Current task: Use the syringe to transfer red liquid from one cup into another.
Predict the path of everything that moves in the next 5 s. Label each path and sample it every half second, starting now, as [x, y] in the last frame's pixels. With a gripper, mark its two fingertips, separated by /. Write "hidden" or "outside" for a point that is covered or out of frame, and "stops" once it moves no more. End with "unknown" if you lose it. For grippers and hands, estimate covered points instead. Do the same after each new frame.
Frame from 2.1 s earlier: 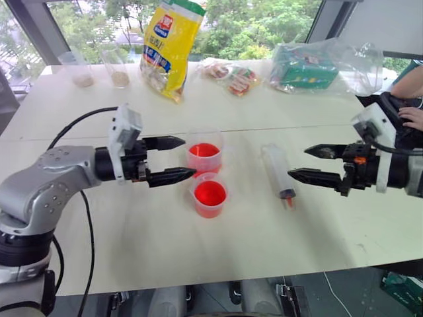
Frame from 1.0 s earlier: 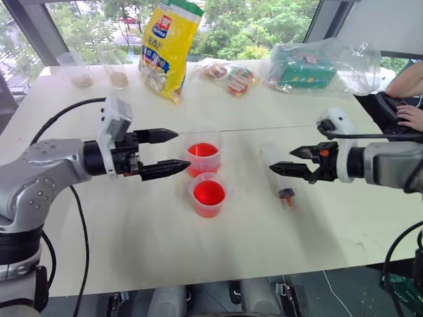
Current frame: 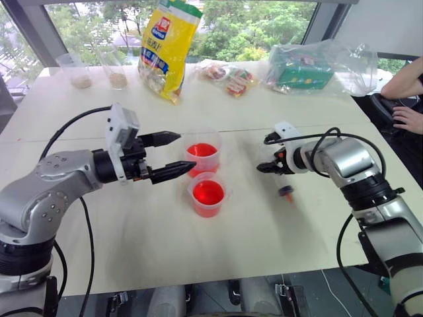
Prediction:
clear plastic syringe: [276, 170] [275, 144] [245, 117] [222, 124] [204, 131] [201, 133] [200, 133] [199, 133] [199, 133] [197, 129] [196, 125]
left gripper: [181, 135]/[197, 163] [169, 118]/[185, 143] [165, 113]/[181, 139] [165, 111]/[181, 137] [167, 106]/[184, 132] [183, 96]/[202, 122] [194, 104]/[213, 129] [196, 104]/[207, 116] [196, 102]/[202, 105] [194, 96]/[199, 99] [190, 91]/[197, 95]
right gripper: [273, 156]/[256, 167] [270, 127]/[254, 137] [246, 99]/[227, 110] [225, 108]/[206, 118] [207, 115]/[189, 125] [204, 117]/[186, 130] [203, 116]/[185, 129] [202, 118]/[184, 130] [201, 118]/[183, 130] [200, 117]/[182, 128] [200, 114]/[181, 125]

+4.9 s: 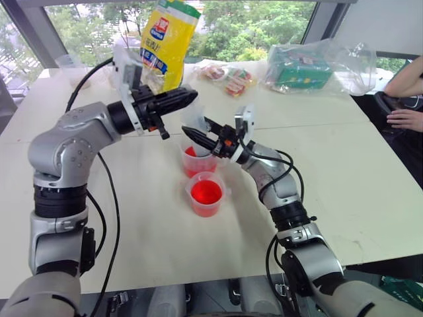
clear plastic syringe: [196, 126] [195, 119] [195, 112] [198, 91] [202, 119] [204, 143] [204, 146] [206, 143] [205, 143] [203, 144] [218, 145]
left gripper: [192, 90]/[198, 94] [178, 91]/[189, 101] [164, 92]/[180, 109] [151, 87]/[172, 108] [157, 87]/[175, 110] [165, 79]/[180, 103] [182, 81]/[195, 106] [199, 94]/[205, 98] [196, 94]/[202, 99] [193, 94]/[199, 99] [182, 96]/[191, 111]
right gripper: [200, 116]/[181, 127] [200, 108]/[180, 119] [200, 101]/[180, 112] [204, 80]/[181, 91] [207, 109]/[185, 121] [208, 132]/[187, 147] [207, 135]/[186, 150] [211, 132]/[190, 146] [209, 129]/[188, 142] [206, 126]/[185, 139] [220, 126]/[200, 137]

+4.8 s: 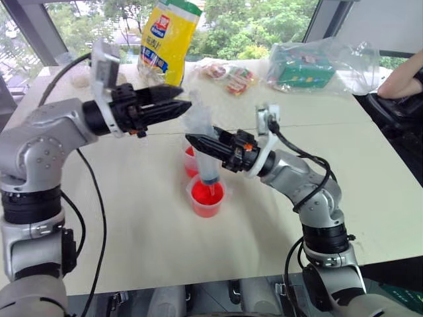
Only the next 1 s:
clear plastic syringe: [203, 143] [241, 147] [280, 152]
left gripper: [184, 90]/[192, 104] [180, 104]/[190, 123] [175, 119]/[188, 143]
right gripper: [206, 124]/[185, 135] [241, 129]/[223, 139] [275, 135]/[260, 142]

